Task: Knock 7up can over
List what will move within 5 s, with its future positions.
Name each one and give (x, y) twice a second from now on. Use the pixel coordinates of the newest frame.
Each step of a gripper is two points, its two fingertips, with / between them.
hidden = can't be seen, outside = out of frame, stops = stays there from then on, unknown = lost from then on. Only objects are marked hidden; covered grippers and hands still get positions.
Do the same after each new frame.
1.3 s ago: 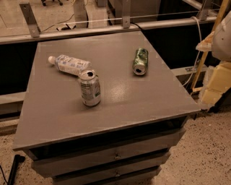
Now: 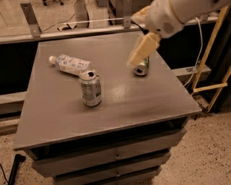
silver 7up can: (90, 88) (90, 88) (90, 88) (90, 88) (90, 88) (90, 88) (90, 88) (91, 80) (93, 61) (95, 36) (103, 38)
robot gripper with yellow fingers: (129, 66)/(132, 18) (127, 67)/(130, 19) (118, 73)/(122, 28) (101, 83)/(108, 38) (84, 92)/(95, 49) (82, 99)/(95, 59) (78, 100)/(93, 66) (81, 87)/(90, 67) (83, 67)/(90, 51) (85, 44)/(91, 26) (95, 47)/(99, 28)

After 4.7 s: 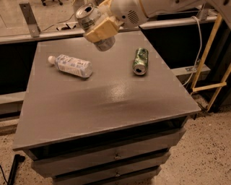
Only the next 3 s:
silver 7up can: (96, 27) (103, 46) (101, 69) (93, 84) (91, 95) (90, 97) (89, 102)
robot gripper with yellow fingers: (86, 36)/(92, 18) (95, 55)/(99, 36) (96, 79)/(100, 60) (89, 95)/(92, 76) (87, 108)/(88, 87) (86, 110)/(87, 85) (85, 115)/(86, 79)

